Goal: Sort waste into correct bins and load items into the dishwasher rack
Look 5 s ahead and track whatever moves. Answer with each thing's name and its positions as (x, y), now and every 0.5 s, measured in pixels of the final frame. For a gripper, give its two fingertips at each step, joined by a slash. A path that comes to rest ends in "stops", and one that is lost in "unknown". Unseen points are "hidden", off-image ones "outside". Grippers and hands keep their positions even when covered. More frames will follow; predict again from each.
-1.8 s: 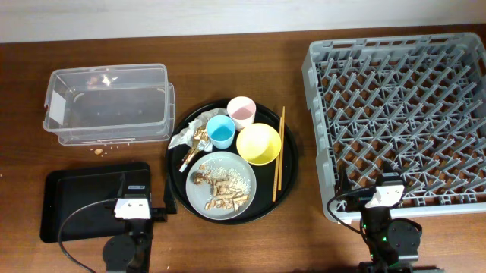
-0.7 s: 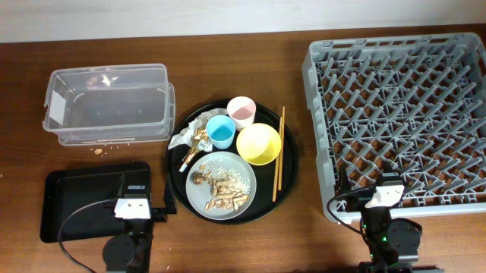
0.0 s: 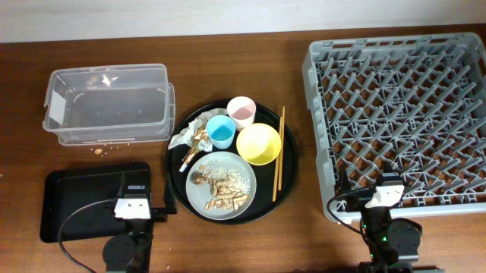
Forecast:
robot's left gripper: (124, 175)/(166, 174) (124, 175)/(166, 174) (124, 175)/(166, 174) (124, 175)/(166, 174) (124, 175)/(166, 174) (195, 185)/(220, 216) (175, 174)/(208, 194) (142, 153)/(183, 157) (151, 146)/(189, 144) (167, 109)/(193, 114) (177, 106)/(196, 113)

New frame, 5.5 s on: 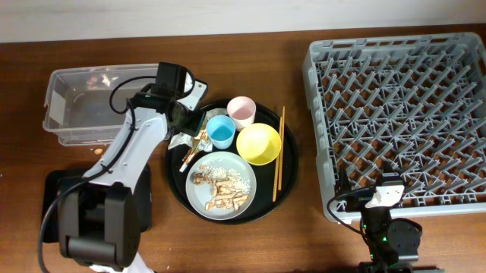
crumpled white napkin: (196, 129) (196, 129) (196, 129) (194, 127) (189, 123) (185, 117) (178, 107) (131, 107) (123, 112) stops
robot's left gripper: (183, 116)/(200, 123) (182, 121)/(197, 126) (186, 126)/(195, 130) (191, 130)/(191, 130) (185, 116)/(185, 116) (182, 109)/(182, 109) (177, 109)/(177, 109) (119, 88)/(119, 88) (100, 95)/(120, 84) (146, 96)/(163, 92) (165, 129)/(179, 129)

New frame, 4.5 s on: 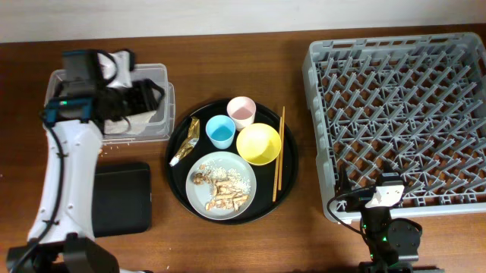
gold foil wrapper: (187, 142) (187, 142) (187, 142) (187, 142) (187, 142) (185, 145) (184, 147) (186, 139) (155, 113) (120, 99) (117, 114)
robot's left gripper: (146, 96)/(163, 92) (165, 129)/(179, 129) (180, 139)/(191, 140) (182, 141)/(193, 142) (183, 137)/(194, 138) (184, 145)/(195, 147) (186, 145)/(192, 146) (190, 142)/(190, 142) (170, 86)/(170, 86) (108, 91)/(110, 88) (99, 95)/(109, 72)

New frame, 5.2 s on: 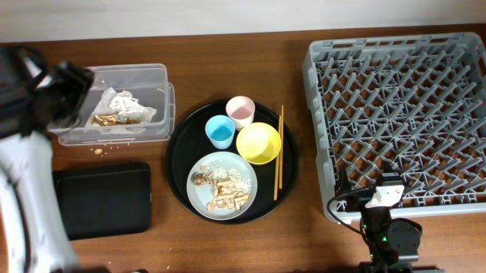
robot's left gripper: (77, 102)/(88, 76) (43, 191)/(58, 145) (38, 196)/(54, 150) stops
robot's right gripper: (343, 165)/(383, 163) (343, 165)/(383, 163) (328, 177)/(356, 155) (334, 171)/(342, 153) (235, 135)/(271, 119) (186, 149)/(217, 126) (191, 138)/(208, 127) (198, 137)/(207, 132) (205, 134)/(205, 134) (294, 42)/(294, 42) (417, 30)/(417, 30)

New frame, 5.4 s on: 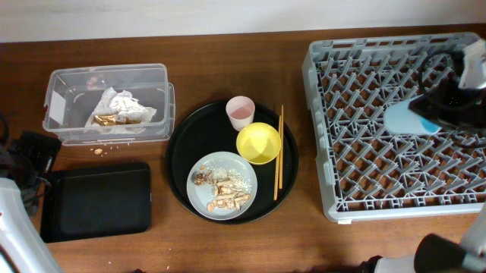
blue cup: (412, 118) (400, 115) (388, 112) (379, 111) (380, 119) (380, 127) (384, 132) stops
robot's right gripper: (407, 109)/(407, 109) (385, 104)/(385, 104) (381, 107)/(381, 107) (389, 104)/(388, 104) (381, 110)/(381, 110) (398, 122)/(398, 127) (411, 106)/(414, 109) (267, 108)/(298, 101) (223, 118)/(244, 106) (225, 120)/(241, 108) (228, 124)/(235, 118)

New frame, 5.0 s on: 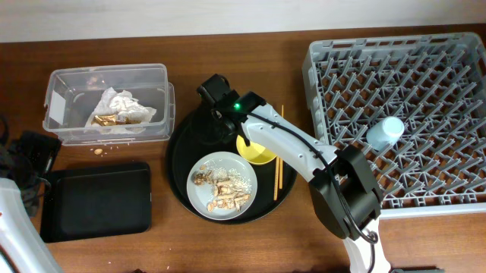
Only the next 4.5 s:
pink cup: hidden hidden hidden (395, 49) (387, 95) (356, 118) (339, 122) (333, 130) (342, 136) (342, 152)
robot's right gripper: (228, 124)/(235, 118) (230, 124)/(234, 121) (251, 61)/(251, 61) (385, 26)/(385, 26) (404, 95)/(404, 95) (363, 113)/(363, 113) (352, 119)/(352, 119) (350, 126)/(350, 127) (359, 143)/(361, 148) (383, 128)/(398, 139)

